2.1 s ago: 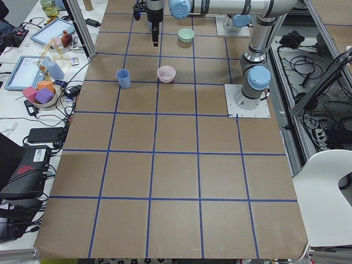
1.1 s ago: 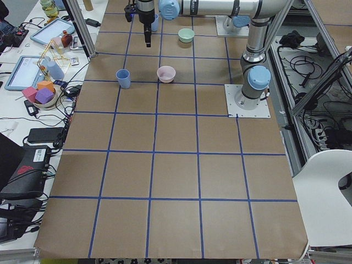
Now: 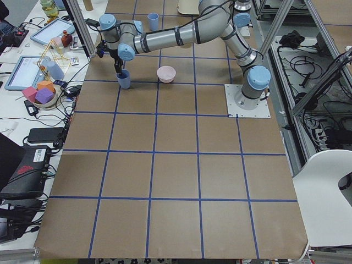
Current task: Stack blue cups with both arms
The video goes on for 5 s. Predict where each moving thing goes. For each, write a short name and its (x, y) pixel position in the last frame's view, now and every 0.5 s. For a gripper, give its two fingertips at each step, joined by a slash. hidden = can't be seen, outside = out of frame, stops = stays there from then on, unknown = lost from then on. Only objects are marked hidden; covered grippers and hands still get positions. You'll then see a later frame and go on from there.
blue cup: (124, 79) (124, 74) (125, 68) (135, 57) (142, 48) stops
robot's left gripper: (121, 75)/(122, 65) (122, 74)/(122, 71) (128, 56)/(128, 55) (138, 41)/(138, 40) (142, 43)/(142, 41) (143, 41)/(141, 33) (149, 34)/(149, 25) (157, 43)/(157, 33) (159, 46)/(159, 36) stops
robot's right gripper: outside outside outside outside outside outside outside (149, 2)/outside (150, 11)/(152, 4) (153, 18)/(155, 11) (154, 19)/(155, 16)

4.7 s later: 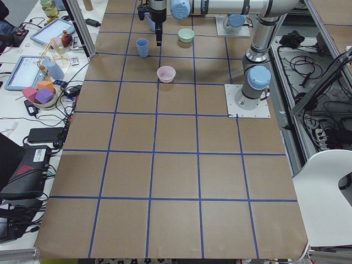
blue cup: (153, 22) (152, 20) (150, 18) (144, 16) (141, 23) (139, 32) (140, 34) (141, 37) (142, 41) stops
robot's right gripper: (154, 19)/(155, 12) (154, 18)/(154, 17) (151, 11)/(151, 11) (144, 8)/(144, 8) (142, 24)/(143, 24) (142, 27)/(142, 27) (143, 30)/(143, 30) (143, 32)/(144, 32) (142, 34)/(144, 32) (139, 19)/(142, 12) outside

